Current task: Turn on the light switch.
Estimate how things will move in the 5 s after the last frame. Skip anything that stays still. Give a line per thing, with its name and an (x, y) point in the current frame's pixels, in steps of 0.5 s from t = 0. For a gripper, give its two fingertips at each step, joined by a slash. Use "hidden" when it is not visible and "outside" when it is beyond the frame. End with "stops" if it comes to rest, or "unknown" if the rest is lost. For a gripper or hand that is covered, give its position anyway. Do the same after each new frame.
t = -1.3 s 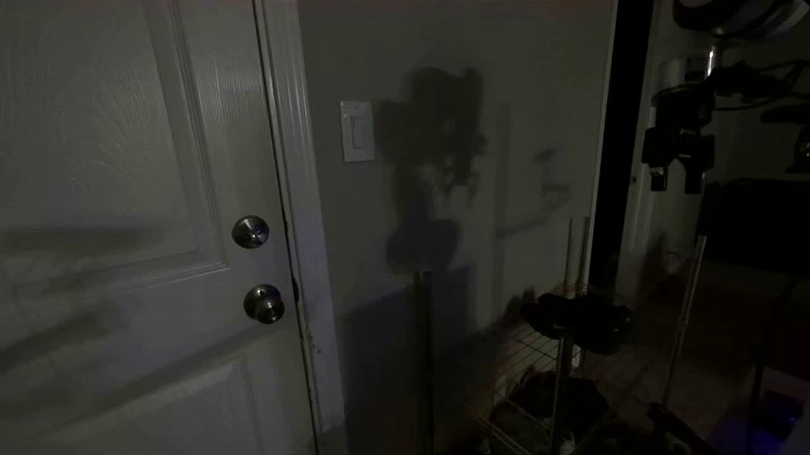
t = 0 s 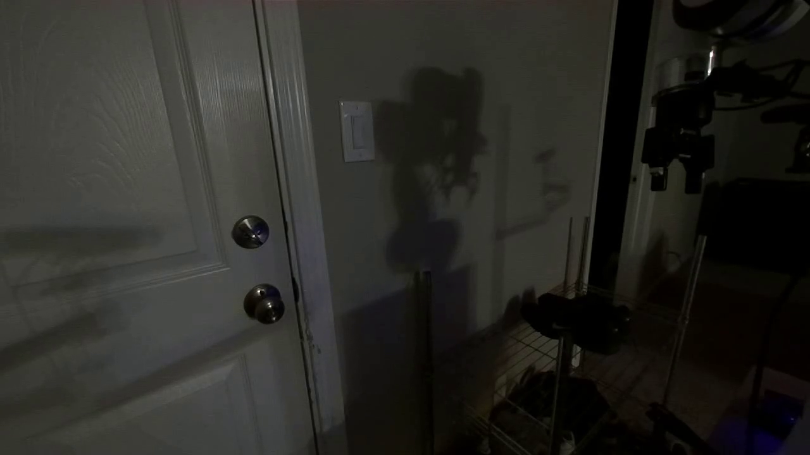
black robot gripper: (658, 190)/(694, 192) (628, 181)/(652, 184) (598, 172)/(611, 175) (567, 162)/(572, 166) (536, 151)/(541, 155) (507, 140)/(511, 144) (501, 140)/(505, 144) (495, 140)/(498, 144) (490, 136)/(494, 139) (482, 130)/(486, 134) (461, 125)/(466, 128)

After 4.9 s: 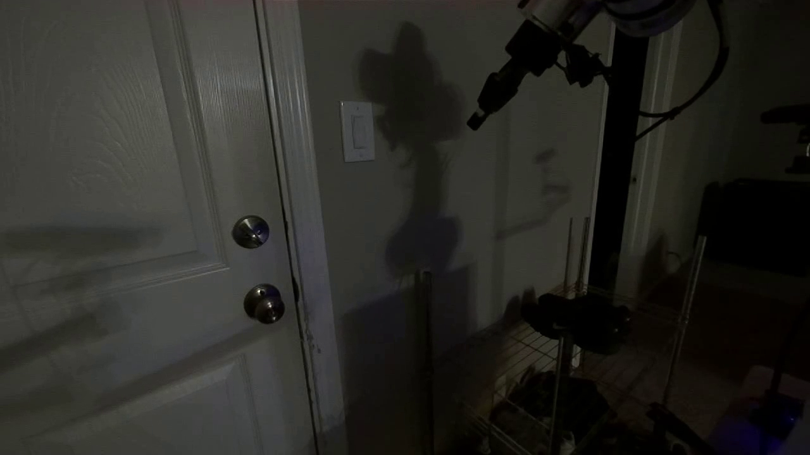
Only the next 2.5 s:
black robot gripper: (470, 125)/(475, 129) (437, 124)/(441, 127) (410, 122)/(414, 126) (391, 122)/(395, 126) (372, 122)/(376, 125) (362, 121)/(366, 125)

